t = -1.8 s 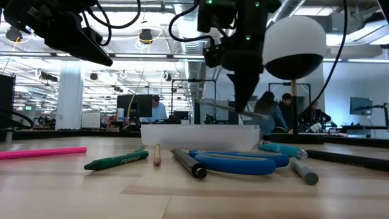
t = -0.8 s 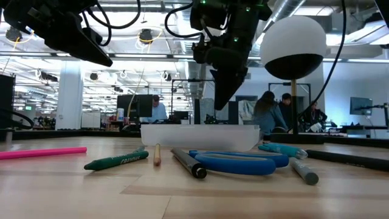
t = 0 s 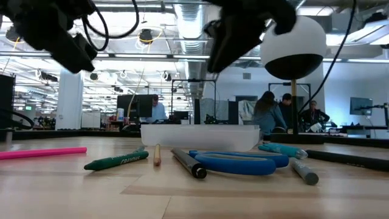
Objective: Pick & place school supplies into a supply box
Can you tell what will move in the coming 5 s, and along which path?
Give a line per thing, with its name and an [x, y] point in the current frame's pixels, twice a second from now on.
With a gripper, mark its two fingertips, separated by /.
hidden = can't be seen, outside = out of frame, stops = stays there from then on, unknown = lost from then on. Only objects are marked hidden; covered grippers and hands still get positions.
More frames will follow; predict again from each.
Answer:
robot's left gripper: [93, 69]/[87, 63] [79, 124]/[74, 121] [65, 125]/[60, 122] [36, 144]/[32, 144] [26, 148]/[22, 150] [27, 148]/[23, 150] [23, 152]/[22, 153] [14, 159]/[13, 160] [22, 159]/[21, 159] [45, 156]/[43, 156] [49, 156]/[43, 157]
robot's right gripper: [215, 70]/[210, 70] [265, 7]/[258, 11] [299, 5]/[289, 9] [299, 24]/[289, 26] [299, 25]/[288, 27] [299, 27]/[288, 29] [300, 30]/[288, 32] [300, 30]/[288, 32] [300, 30]/[288, 32] [300, 31]/[289, 34] [300, 35]/[289, 38]

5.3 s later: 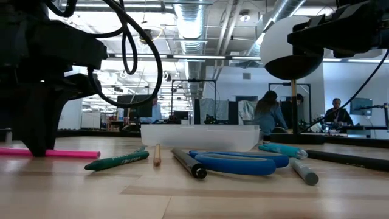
pink pencil: [40, 153] [64, 150] [69, 150] [43, 144] [35, 149] [34, 150] [44, 150] [77, 150] [70, 150] stops
robot's left gripper: [52, 156]/[51, 156] [87, 141]/[87, 141] [89, 145]/[84, 146] [50, 151]/[33, 154] [32, 150]/[15, 153] [7, 168]/[5, 168] [58, 159]/[58, 160] [76, 149]/[75, 149] [66, 152]/[61, 154] [76, 166]/[69, 169] [80, 165]/[77, 167]
robot's right gripper: [300, 35]/[289, 38] [300, 37]/[289, 39] [301, 41]/[290, 43] [302, 45]/[291, 48] stops

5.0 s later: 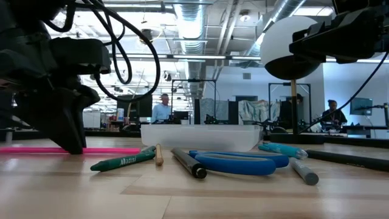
pink pencil: [69, 150] [86, 151] [86, 150] [82, 151] [84, 151] [84, 151] [84, 151] [80, 151] [78, 151] [78, 151] [74, 151]
green crayon: [123, 161] [134, 162] stops
yellow wooden pencil: [159, 155] [174, 155] stops
black pen: [189, 163] [200, 163] stops
blue-handled scissors: [238, 161] [246, 161] stops
gray marker: [304, 172] [307, 172] [325, 173] [309, 172] [303, 171] stops
robot's left gripper: [80, 165]/[77, 167] [93, 163]/[93, 163] [89, 161]/[89, 161] [83, 168]/[79, 169] [89, 163]/[89, 164] [94, 160]/[90, 161] [101, 150]/[93, 154] [75, 115]/[62, 114] [56, 92]/[43, 89] stops
robot's right gripper: [302, 45]/[291, 47] [302, 46]/[291, 48] [302, 46]/[291, 48] [283, 54]/[275, 57] [231, 47]/[223, 52] [147, 92]/[145, 94] [145, 108]/[144, 110] [118, 135]/[121, 134] [127, 157]/[129, 155] [134, 159]/[134, 159] [125, 151]/[125, 151]

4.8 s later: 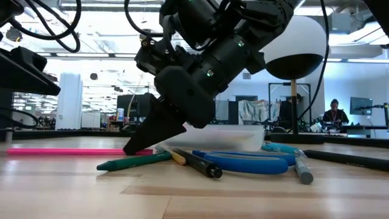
pink pencil: [78, 151] [68, 150] [109, 119] [175, 109] [199, 121] [210, 139] stops
robot's left gripper: [57, 91]/[45, 89] [56, 93]/[43, 90] [58, 87]/[46, 85] [53, 82]/[40, 81] [19, 87]/outside outside [8, 56]/outside [53, 77]/[42, 71] [23, 85]/[13, 79] outside outside
robot's right gripper: [131, 156]/[131, 156] [121, 147]/[121, 147] [143, 111]/[143, 111] [205, 106]/[205, 106] [219, 110]/[219, 110] [218, 108]/[218, 108] [218, 86]/[218, 86] [250, 40]/[250, 40] [269, 15]/[269, 15] [264, 10]/[264, 10] outside

